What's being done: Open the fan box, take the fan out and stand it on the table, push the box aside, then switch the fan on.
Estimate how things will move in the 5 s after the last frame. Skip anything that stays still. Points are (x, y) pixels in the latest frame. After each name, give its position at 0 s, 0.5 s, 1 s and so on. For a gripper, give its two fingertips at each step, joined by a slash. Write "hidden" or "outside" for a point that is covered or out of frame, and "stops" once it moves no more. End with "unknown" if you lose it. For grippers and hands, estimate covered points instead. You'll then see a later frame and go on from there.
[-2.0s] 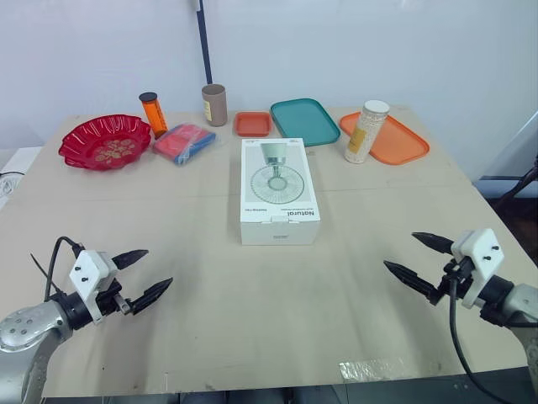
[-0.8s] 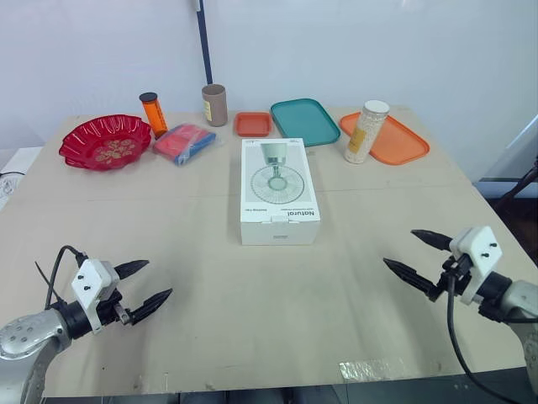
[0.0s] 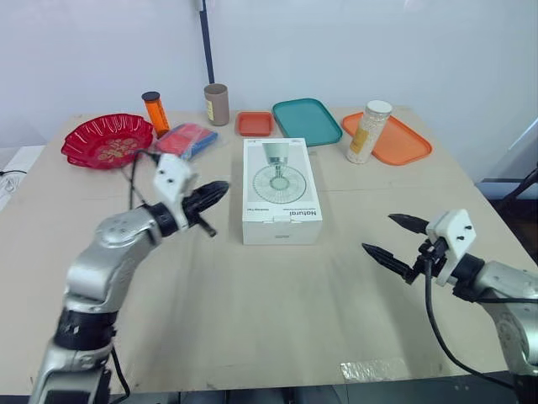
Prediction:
left gripper: (225, 183)/(230, 185) (257, 189)/(261, 192) (260, 188)/(263, 191) (263, 188)/(266, 190) (266, 187)/(269, 190) (270, 190)/(274, 192) (275, 193)/(278, 195) (277, 194)/(281, 197) stops
right gripper: (388, 215)/(361, 244) (377, 205)/(350, 235) (350, 199)/(325, 230) (323, 193)/(300, 225) (303, 188)/(282, 221) (308, 185)/(286, 217) (313, 181)/(291, 214) (315, 184)/(293, 216) (313, 183)/(292, 215) (311, 179)/(289, 211) (320, 192)/(301, 226)

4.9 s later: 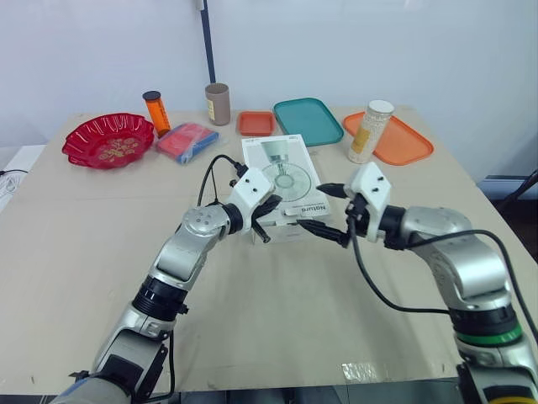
left gripper: (278, 196)/(282, 199) (277, 197)/(282, 199) (277, 197)/(280, 199) (276, 197)/(279, 199) (275, 197)/(278, 199) (274, 197)/(277, 199) (245, 170)/(249, 173) (234, 189)/(238, 191) (249, 192)/(253, 195) (265, 196)/(269, 198) (271, 197)/(275, 200)
right gripper: (315, 187)/(296, 221) (338, 214)/(321, 247) (337, 218)/(321, 250) (336, 223)/(321, 253) (335, 227)/(321, 256) (330, 231)/(314, 258) (324, 227)/(316, 256) (311, 203)/(298, 229) (307, 199)/(292, 225) (303, 196)/(285, 222) (298, 207)/(285, 238)

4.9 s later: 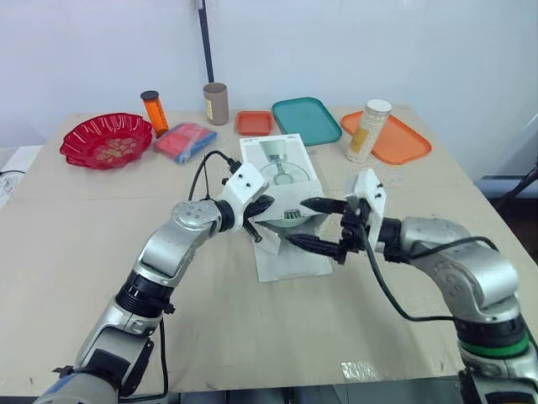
left gripper: (271, 197)/(275, 199) (272, 197)/(276, 200) (274, 198)/(278, 200) (275, 198)/(279, 200) (274, 198)/(278, 201) (272, 198)/(276, 201) (270, 197)/(274, 200) (268, 196)/(272, 199) (266, 195)/(271, 198) (294, 214)/(299, 217) (289, 227)/(293, 230)
right gripper: (299, 202)/(285, 237) (292, 225)/(284, 242) (291, 242)/(288, 245) (320, 238)/(316, 240) (337, 222)/(334, 224) (333, 211)/(329, 213) (324, 206)/(321, 209) (317, 200)/(314, 203) (311, 194)/(308, 197) stops

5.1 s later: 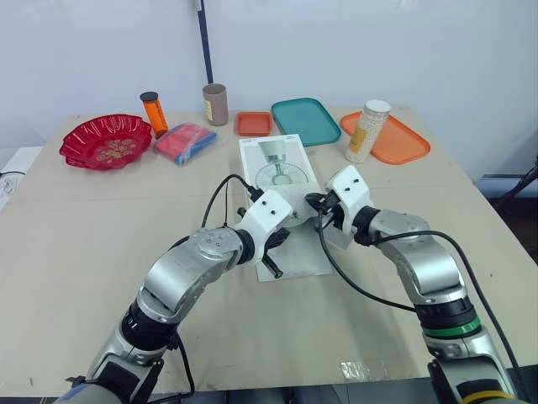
left gripper: (287, 230)/(290, 232) (269, 229)/(272, 231) (255, 227)/(258, 230) (241, 226)/(244, 228) (227, 224)/(230, 226) (240, 226)/(244, 229) (253, 228)/(257, 231) (266, 231)/(271, 234) (262, 235)/(266, 236) (253, 246)/(269, 250) (246, 249)/(274, 256)
right gripper: (308, 194)/(304, 197) (306, 194)/(303, 197) (304, 195)/(301, 198) (303, 196)/(299, 198) (301, 196)/(298, 199) (299, 197)/(296, 200) (298, 198)/(295, 200) stops

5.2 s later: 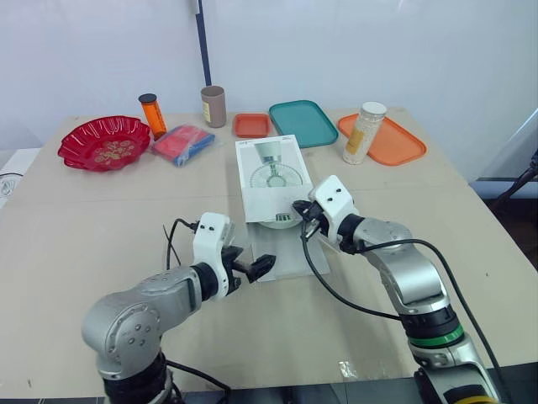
left gripper: (244, 249)/(276, 257) (246, 235)/(276, 233) (247, 247)/(276, 246) (257, 230)/(284, 225) (260, 227)/(284, 220) (239, 239)/(266, 237) (205, 259)/(237, 264) (221, 251)/(253, 254) (252, 244)/(278, 237) (262, 238)/(284, 226) (262, 231)/(282, 219)

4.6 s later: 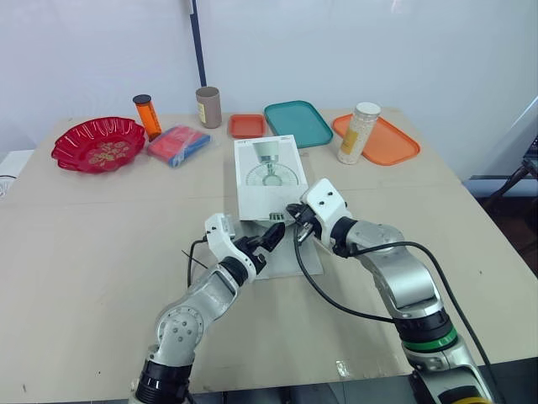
white fan box: (272, 196) (272, 196) (271, 195) (271, 195) (272, 194) (268, 195) (265, 197) stops
mint green desk fan: (271, 190) (271, 189) (271, 189) (271, 189) (272, 189) (267, 194) (264, 199) (261, 205) (257, 210) (256, 215) (257, 215)
left gripper: (263, 237)/(284, 224) (262, 230)/(281, 218) (262, 225)/(278, 214) (264, 224)/(278, 214) (270, 220)/(275, 214) (265, 226)/(269, 220) (259, 234)/(263, 228) (254, 242)/(258, 236) (248, 251)/(252, 245) (243, 256)/(247, 250) (229, 247)/(234, 241)
right gripper: (289, 205)/(286, 207) (288, 205)/(284, 208) (286, 206)/(283, 209) (286, 206)/(282, 208) (285, 205)/(282, 207) (281, 206)/(278, 208) (277, 206)/(273, 208) stops

